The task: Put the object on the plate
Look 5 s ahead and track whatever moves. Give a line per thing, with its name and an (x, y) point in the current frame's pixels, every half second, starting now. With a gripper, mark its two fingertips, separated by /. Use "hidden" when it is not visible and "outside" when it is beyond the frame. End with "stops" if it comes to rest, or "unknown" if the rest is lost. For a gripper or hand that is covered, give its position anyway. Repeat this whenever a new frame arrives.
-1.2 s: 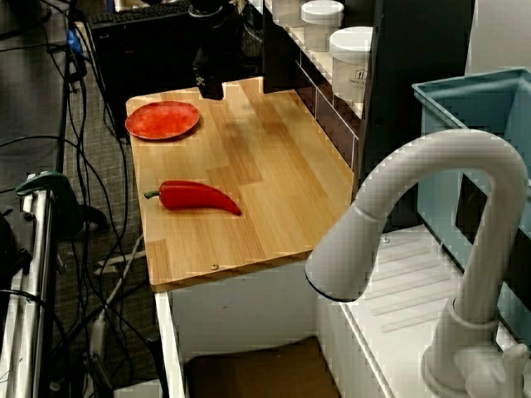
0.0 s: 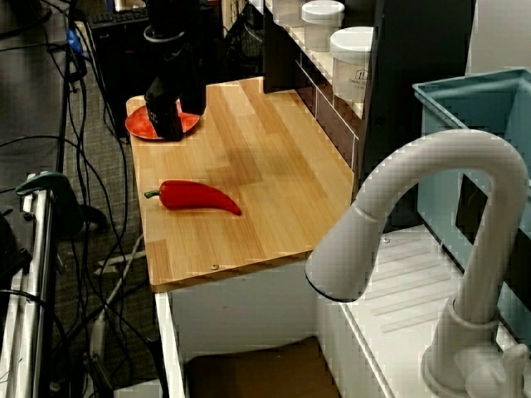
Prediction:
red chili pepper: (193, 196) (193, 196) (193, 196) (193, 196) (192, 196) (192, 196) (188, 187) (184, 146) (183, 95) (162, 90) (156, 110)
black robot gripper: (172, 138)/(195, 113) (182, 157)/(202, 130) (188, 174)/(204, 146) (185, 189)/(201, 160) (185, 202)/(200, 172) (184, 209)/(197, 183) (178, 199)/(191, 179) (174, 158)/(186, 138) (173, 108)/(182, 89) (154, 99)/(163, 82) (148, 109)/(155, 93)

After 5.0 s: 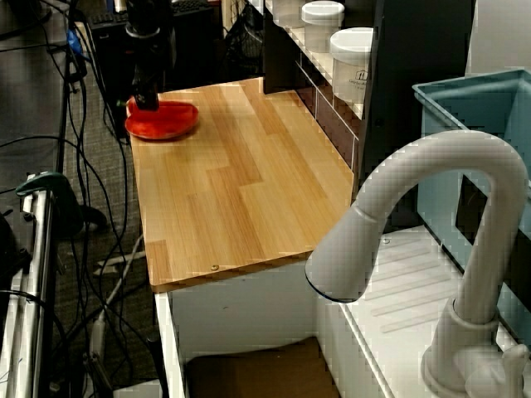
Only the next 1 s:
black robot gripper: (148, 109)/(155, 93) (151, 119)/(161, 98) (154, 106)/(164, 85)

